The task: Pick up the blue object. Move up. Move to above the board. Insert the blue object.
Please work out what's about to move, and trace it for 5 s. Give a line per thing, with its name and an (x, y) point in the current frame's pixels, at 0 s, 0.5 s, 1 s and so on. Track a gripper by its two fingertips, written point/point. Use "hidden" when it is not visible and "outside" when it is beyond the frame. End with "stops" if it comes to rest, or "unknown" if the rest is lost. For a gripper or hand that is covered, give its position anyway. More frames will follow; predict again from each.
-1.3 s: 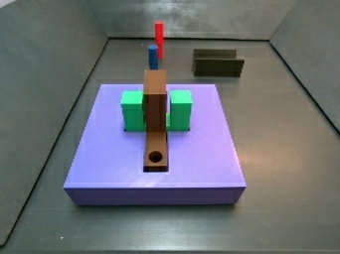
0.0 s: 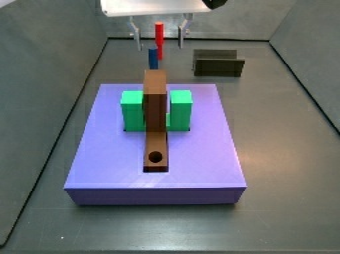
blue hexagonal peg: (154, 65) (154, 65) (154, 65) (154, 64) (153, 60) (152, 50) (151, 30) hidden hidden hidden (154, 3)
gripper: (179, 46)/(141, 49) (175, 57)/(138, 57) (164, 60)/(148, 60) (162, 60)/(146, 60) (161, 59)/(144, 59) (162, 59)/(145, 59) (161, 26)/(142, 26) outside outside outside outside

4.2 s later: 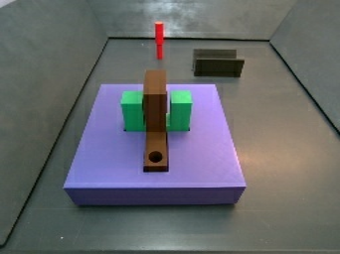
blue hexagonal peg: hidden hidden (154, 3) (151, 45) (152, 75) (154, 103) (156, 118) (157, 126) (158, 133) (159, 136) (157, 136)
gripper: outside outside outside (171, 25)/(125, 28) (177, 78)/(138, 79) (174, 107)/(139, 108) (168, 117)/(134, 116) (168, 122)/(134, 122) (174, 132)/(142, 131) (173, 137)/(143, 136) (171, 134)/(142, 133)

